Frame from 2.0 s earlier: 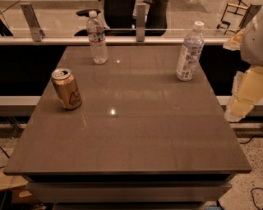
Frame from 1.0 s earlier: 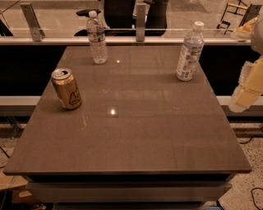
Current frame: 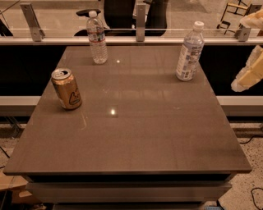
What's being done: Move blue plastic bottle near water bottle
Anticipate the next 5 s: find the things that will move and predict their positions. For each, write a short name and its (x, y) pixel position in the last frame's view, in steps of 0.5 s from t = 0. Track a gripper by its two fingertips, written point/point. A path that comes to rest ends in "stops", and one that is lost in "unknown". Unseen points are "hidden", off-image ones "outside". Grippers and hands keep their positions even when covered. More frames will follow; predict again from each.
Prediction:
robot gripper: (236, 87)/(242, 22) (233, 78)/(244, 20) (231, 70)/(245, 18) (225, 65)/(243, 19) (214, 67)/(236, 28) (200, 70)/(227, 37) (183, 74)/(215, 46) (178, 71)/(213, 45) (178, 66)/(216, 41) (180, 62)/(218, 38) (180, 59)/(219, 36)

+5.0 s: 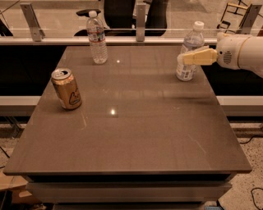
bluish plastic bottle with white label: (190, 53) (190, 53) (190, 53) (189, 53) (186, 53) (184, 47) (183, 41) (175, 34) (162, 31) (151, 33) (142, 35)
robot gripper: (180, 59)/(219, 36) (177, 57)/(215, 35) (173, 54)/(211, 35) (172, 51)/(197, 36) (174, 47)/(185, 39) (173, 42)/(184, 34) (173, 36)/(183, 28) (165, 30)/(174, 21) (152, 25)/(161, 17) (142, 28)/(150, 19) (133, 31)/(140, 22)

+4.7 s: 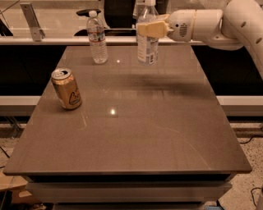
bluish plastic bottle with white label: (148, 33) (139, 36) (131, 37) (124, 39) (118, 40) (114, 44) (110, 47) (109, 48) (108, 49) (107, 51) (105, 51)
robot gripper: (139, 29)/(146, 20) (130, 31)/(137, 23) (122, 34)/(129, 25) (114, 35)/(121, 27) (107, 37)/(113, 28) (104, 41)/(110, 31) (100, 44)/(106, 34) (98, 45)/(104, 35) (98, 46)/(103, 36) (97, 48)/(102, 37) (95, 48)/(100, 38)

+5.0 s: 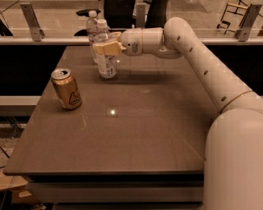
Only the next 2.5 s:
robot gripper: (95, 48)/(100, 38) (92, 51)/(98, 37) (95, 60)/(103, 31) (93, 58)/(102, 29) (95, 49)/(105, 19) (99, 36)/(111, 6)

